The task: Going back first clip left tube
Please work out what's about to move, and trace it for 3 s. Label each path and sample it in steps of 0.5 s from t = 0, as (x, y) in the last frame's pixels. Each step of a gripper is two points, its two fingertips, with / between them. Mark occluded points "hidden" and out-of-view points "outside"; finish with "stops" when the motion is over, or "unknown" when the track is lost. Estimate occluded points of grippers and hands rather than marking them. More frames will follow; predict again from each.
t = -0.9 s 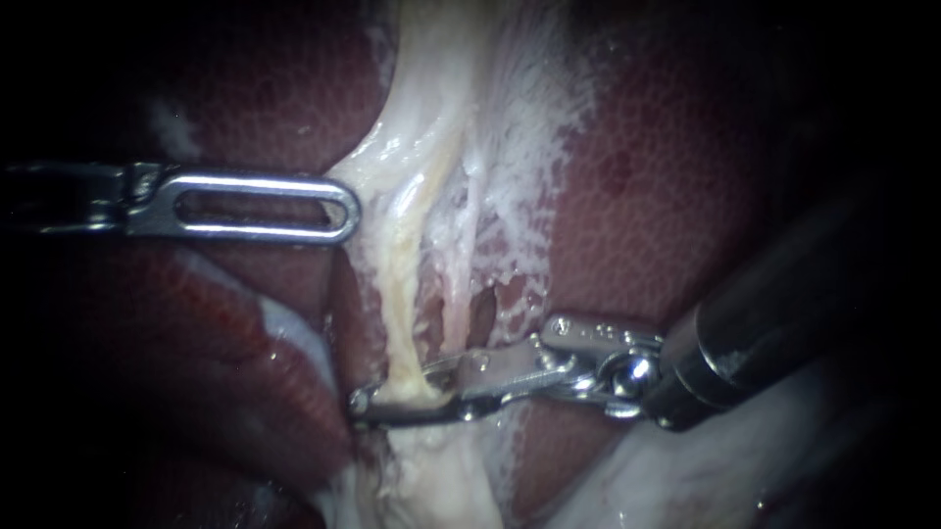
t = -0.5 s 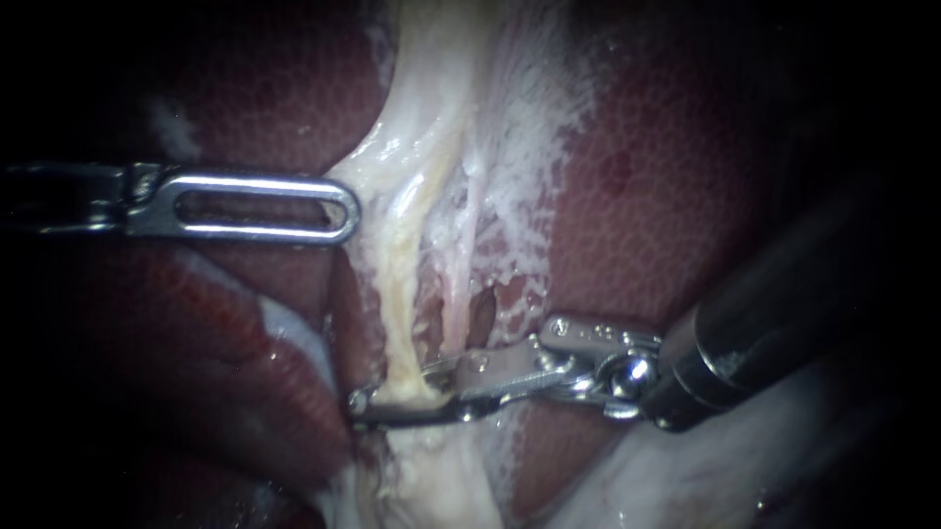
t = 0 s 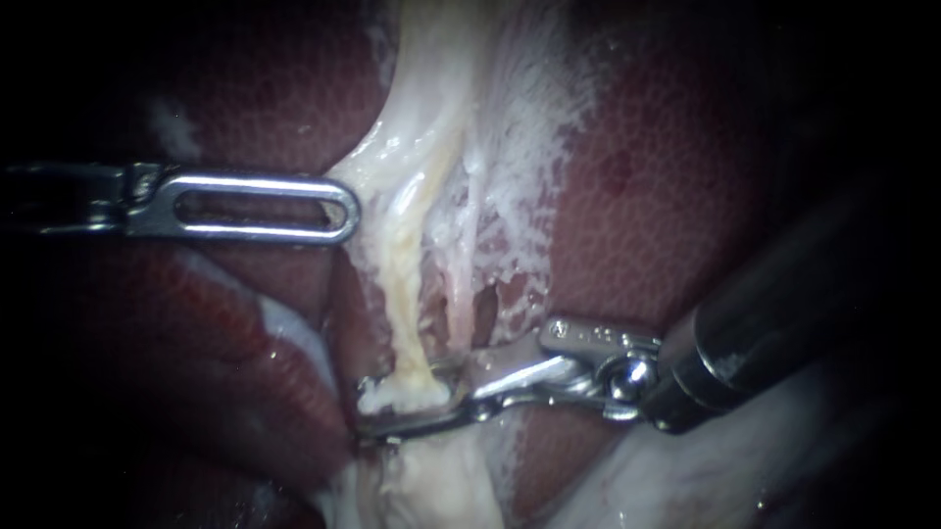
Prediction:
white surgical clip: (404, 394) (407, 391) (407, 395) (410, 398) (420, 402) (427, 403) (429, 403)
yellowish tissue tube: (401, 282) (406, 282) (406, 284) (408, 286) (426, 291) (443, 294) (445, 294)
left gripper: (359, 212)/(353, 217) (360, 210)/(354, 216) (360, 210)/(354, 216) (363, 211)/(357, 217) (386, 225)/(380, 230) (411, 245)/(404, 250) (415, 248)/(407, 253)
right gripper: (362, 384)/(357, 435) (368, 364)/(370, 448) (400, 339)/(400, 430) (441, 313)/(445, 408) (524, 269)/(537, 368) (590, 223)/(605, 328) (595, 226)/(611, 332)

